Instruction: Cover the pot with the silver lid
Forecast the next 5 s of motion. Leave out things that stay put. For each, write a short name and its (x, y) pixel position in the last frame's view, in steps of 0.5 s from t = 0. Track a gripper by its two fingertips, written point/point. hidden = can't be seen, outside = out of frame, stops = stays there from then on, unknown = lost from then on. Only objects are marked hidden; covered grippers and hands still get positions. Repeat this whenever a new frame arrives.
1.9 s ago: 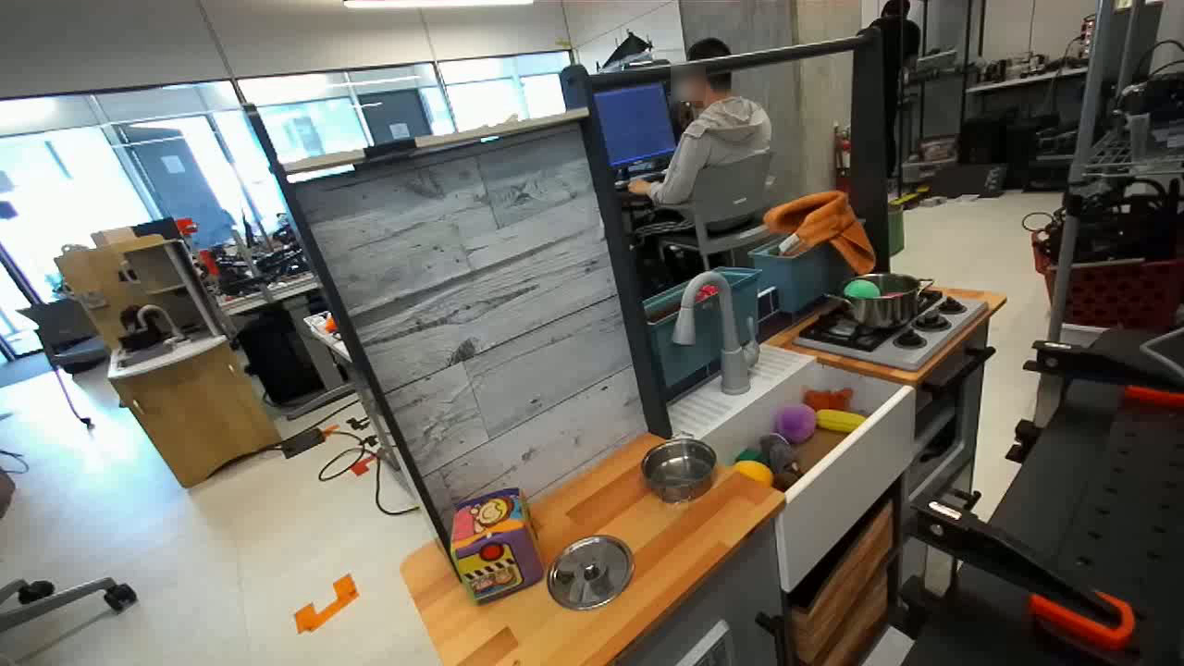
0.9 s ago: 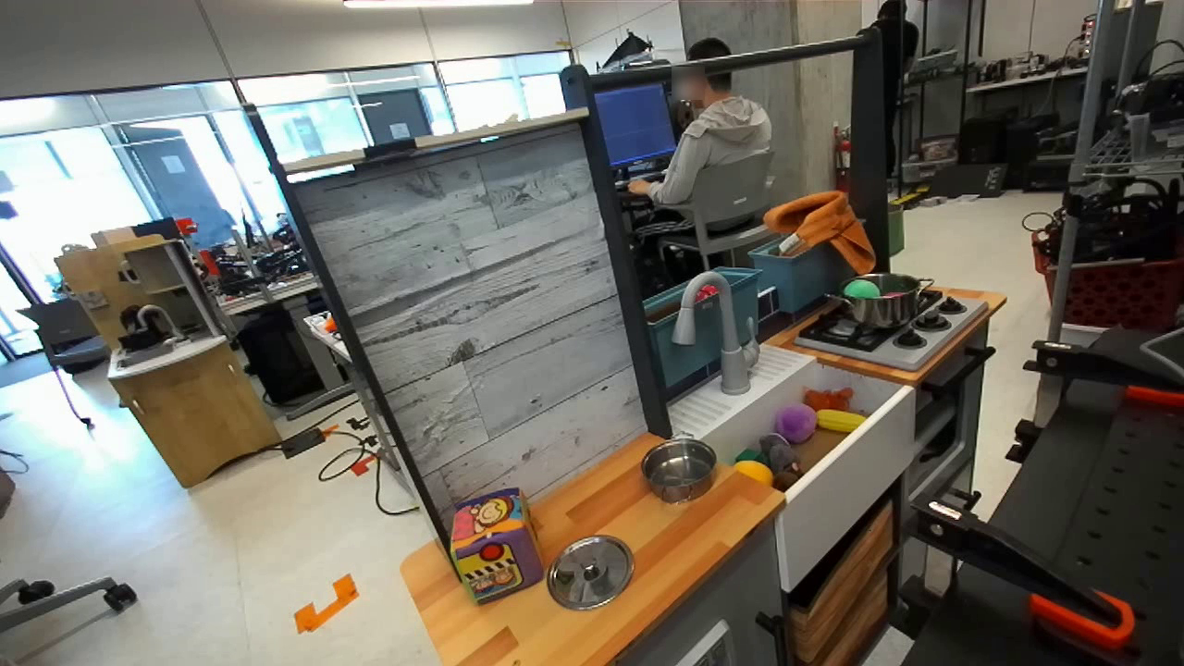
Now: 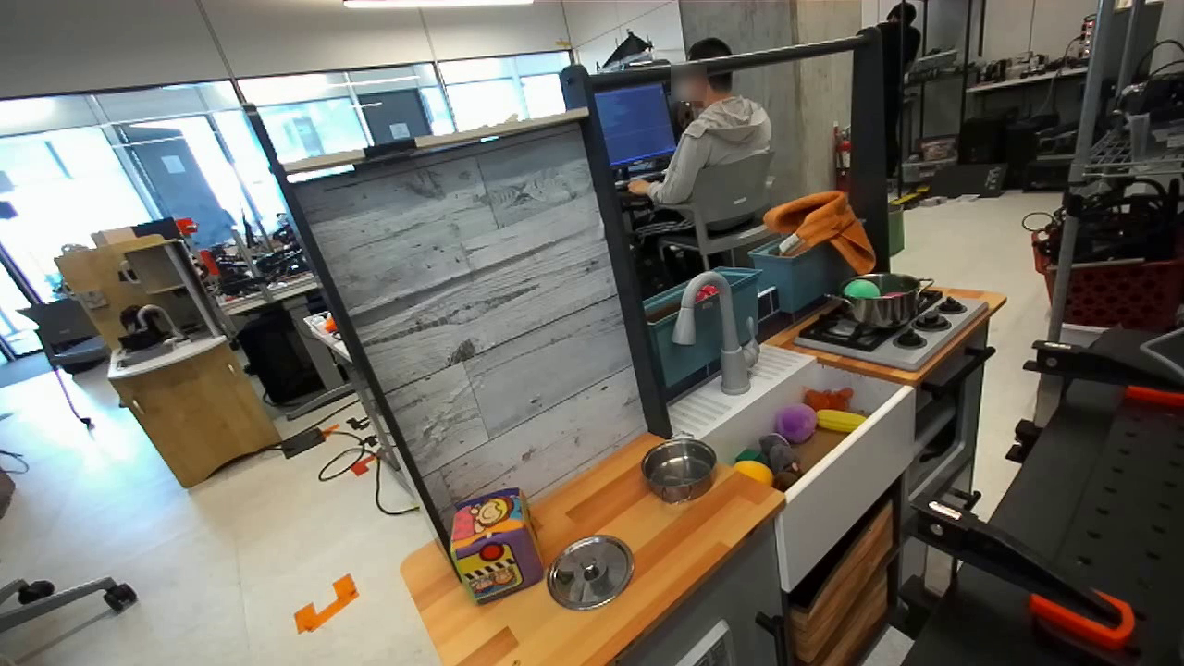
gripper: outside outside outside outside outside (726, 64)/(678, 85) (695, 150)/(672, 193) (717, 246)/(717, 294) (695, 330)/(718, 382) (688, 417)/(730, 470) (707, 485)/(767, 539)

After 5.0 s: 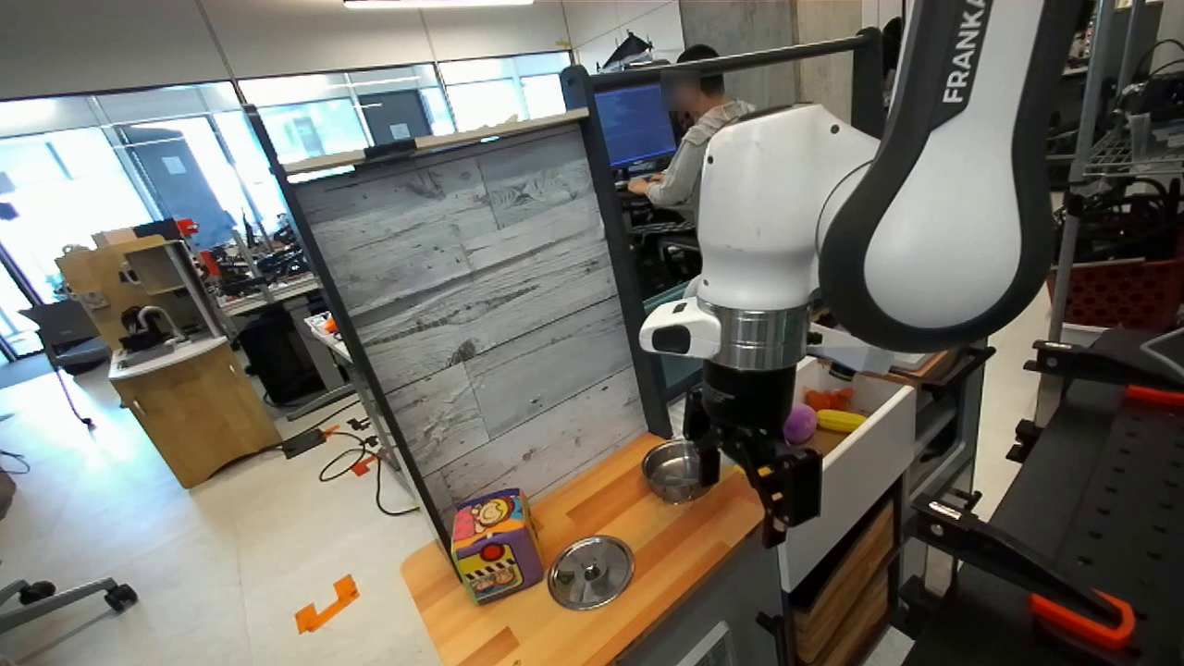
silver lid: (590, 572) (590, 572) (590, 572) (590, 572) (590, 572) (590, 572) (586, 568) (580, 563) (582, 566) (594, 560) (637, 512)
gripper: (707, 485)/(767, 539) (707, 486)/(767, 540) (638, 532)/(705, 591) (575, 477)/(622, 529) (591, 504)/(637, 554) (587, 539)/(633, 591) (568, 549)/(611, 598) (567, 547)/(595, 582) (573, 557)/(581, 568) (575, 550)/(582, 561) (614, 507)/(624, 517)

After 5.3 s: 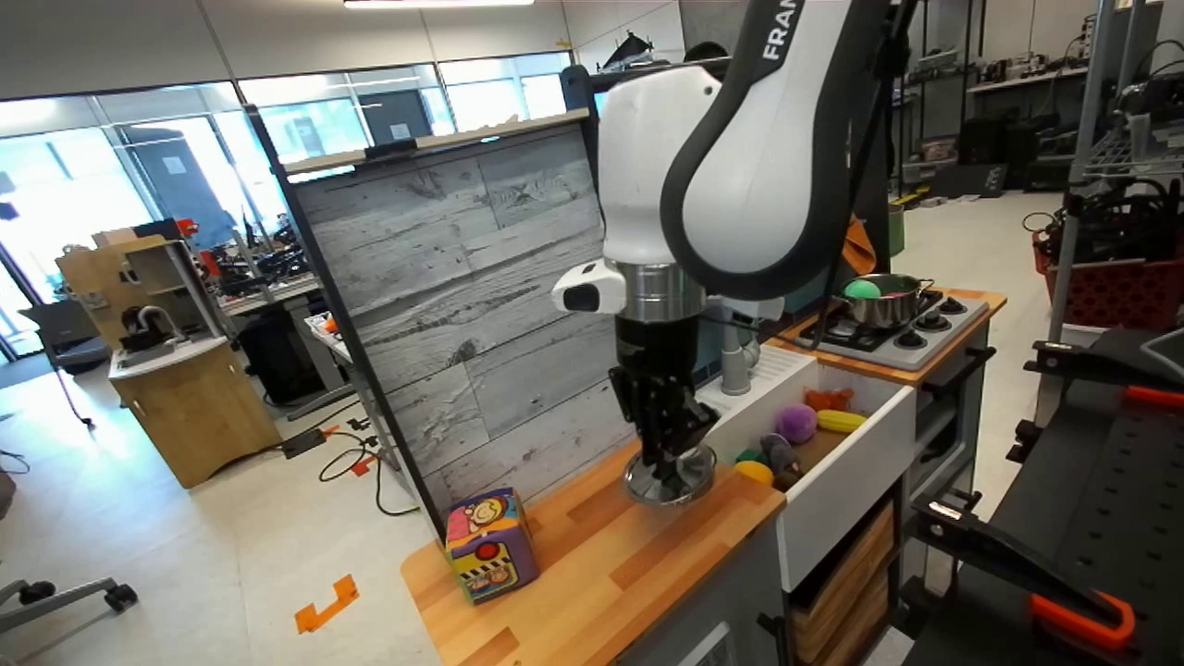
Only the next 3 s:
silver lid: (668, 475) (720, 366) (722, 418) (686, 459) stops
gripper: (651, 463)/(662, 472) (707, 352)/(716, 359) (710, 412)/(718, 421) (673, 450)/(680, 459) (666, 452)/(672, 460) (663, 449)/(671, 459) (657, 440)/(682, 472)

